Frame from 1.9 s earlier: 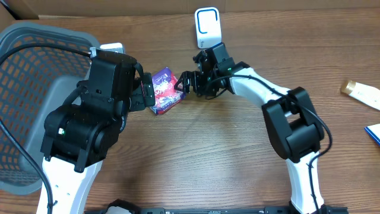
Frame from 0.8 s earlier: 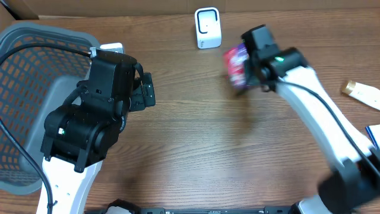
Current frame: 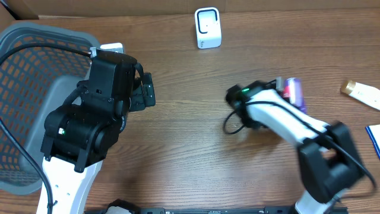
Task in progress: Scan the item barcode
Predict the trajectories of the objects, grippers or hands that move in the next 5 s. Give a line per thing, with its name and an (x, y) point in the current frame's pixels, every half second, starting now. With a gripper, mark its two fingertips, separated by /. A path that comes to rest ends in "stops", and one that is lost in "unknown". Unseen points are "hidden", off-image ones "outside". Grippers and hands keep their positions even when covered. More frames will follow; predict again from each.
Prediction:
purple and red packet: (293, 95) (267, 112) (264, 115) (264, 115) (262, 114) (261, 113) (262, 111) (267, 108) (270, 107) (276, 100) (283, 66)
robot's right gripper: (296, 113)/(297, 112) (238, 148)/(252, 133) (210, 154)/(236, 147) (253, 106)/(280, 119) (283, 114)/(300, 132) (273, 117)/(283, 130) (270, 122)/(270, 122) (281, 113)/(282, 113) (281, 119)/(281, 119) (281, 119)/(281, 119) (293, 87)/(293, 87)

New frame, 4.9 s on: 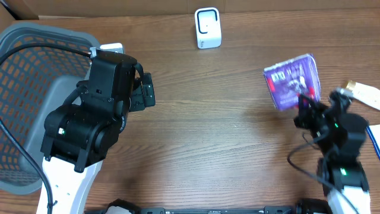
purple and red packet: (292, 82) (257, 24) hidden (232, 2) (219, 2) (211, 2) (208, 11) (198, 15) (207, 5) (293, 5) hidden
robot's right gripper: (301, 99)/(301, 99) (267, 37)/(267, 37) outside (236, 7)/(236, 7) (227, 5)/(227, 5) (219, 5)/(219, 5) (216, 17)/(216, 17) (205, 25)/(205, 25) (213, 11)/(213, 11) (296, 6)/(296, 6) outside

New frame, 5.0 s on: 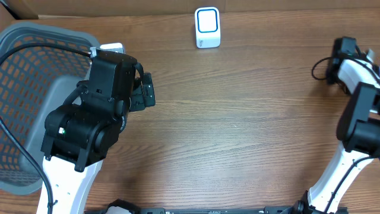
robot's left gripper: (102, 86)/(143, 81) (102, 86)/(143, 81) (103, 62)/(144, 54) outside outside/(61, 20) outside/(45, 101) outside/(39, 122) outside/(17, 129) outside/(48, 168) (3, 176)/(68, 159) (15, 164)/(77, 150)
robot's right gripper: outside (370, 70)/outside outside outside (341, 20)/outside (323, 50)/(369, 37) (322, 164)/(371, 140) (315, 168)/(361, 146) (296, 138)/(334, 124) (281, 121)/(312, 110) (275, 122)/(302, 119)

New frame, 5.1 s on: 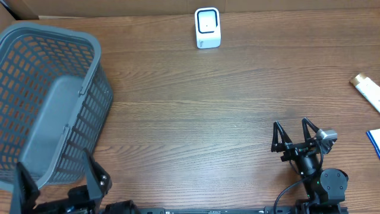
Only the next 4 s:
robot's left gripper: (20, 160)/(80, 147) (65, 131)/(104, 127) (81, 135)/(110, 122) (96, 128)/(124, 119) (98, 131)/(127, 122) stops

